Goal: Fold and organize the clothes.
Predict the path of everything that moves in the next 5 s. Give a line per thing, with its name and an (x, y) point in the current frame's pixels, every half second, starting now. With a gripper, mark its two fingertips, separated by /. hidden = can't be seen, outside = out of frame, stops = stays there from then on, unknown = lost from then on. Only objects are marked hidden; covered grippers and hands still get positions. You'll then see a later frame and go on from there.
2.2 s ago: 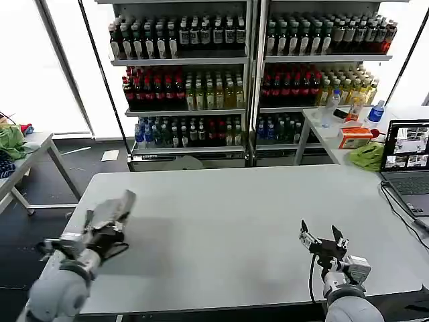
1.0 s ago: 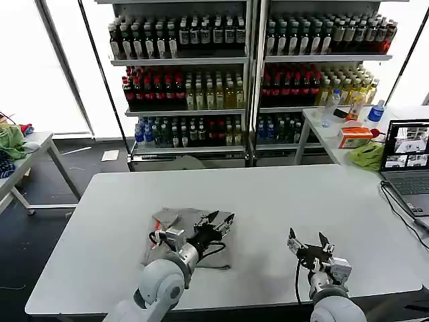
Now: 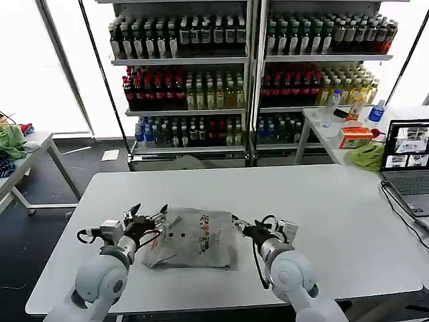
gray folded polo shirt: (191, 239) (191, 239) (190, 239) (204, 234) (226, 228) (236, 226) stops
robot's left gripper: (145, 204)/(168, 205) (134, 211)/(157, 210) (131, 215)/(154, 214) (130, 214)/(154, 213) (132, 214)/(155, 212) (134, 218)/(157, 216) (139, 221)/(162, 220) (137, 225)/(161, 223) (139, 227)/(162, 225) (137, 227)/(160, 226) (134, 229)/(157, 227)
robot's right gripper: (232, 216)/(252, 219) (217, 230)/(235, 233) (223, 237)/(223, 237) (230, 229)/(230, 229) (252, 215)/(272, 214) (267, 207)/(288, 205) (253, 219)/(275, 218) (249, 230)/(270, 231) (253, 236)/(274, 238) (255, 228)/(276, 229) (249, 199)/(271, 197)

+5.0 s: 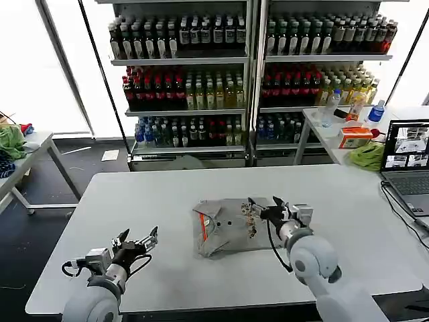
robot's left gripper: (134, 229)/(157, 227) (133, 233)/(156, 230) (133, 235)/(157, 233) (131, 239)/(155, 236) (130, 240)/(154, 237) (130, 242)/(154, 238) (123, 228)/(149, 225) (113, 213)/(139, 211) (112, 207)/(139, 204) (112, 206)/(139, 204) (116, 207)/(143, 206)
robot's right gripper: (249, 199)/(271, 197) (240, 199)/(260, 195) (236, 203)/(256, 198) (223, 202)/(242, 196) (219, 212)/(238, 205) (224, 209)/(243, 203) (249, 175)/(271, 170) (300, 174)/(326, 173) (325, 187)/(353, 189) (329, 193)/(358, 195) (329, 194)/(357, 196)

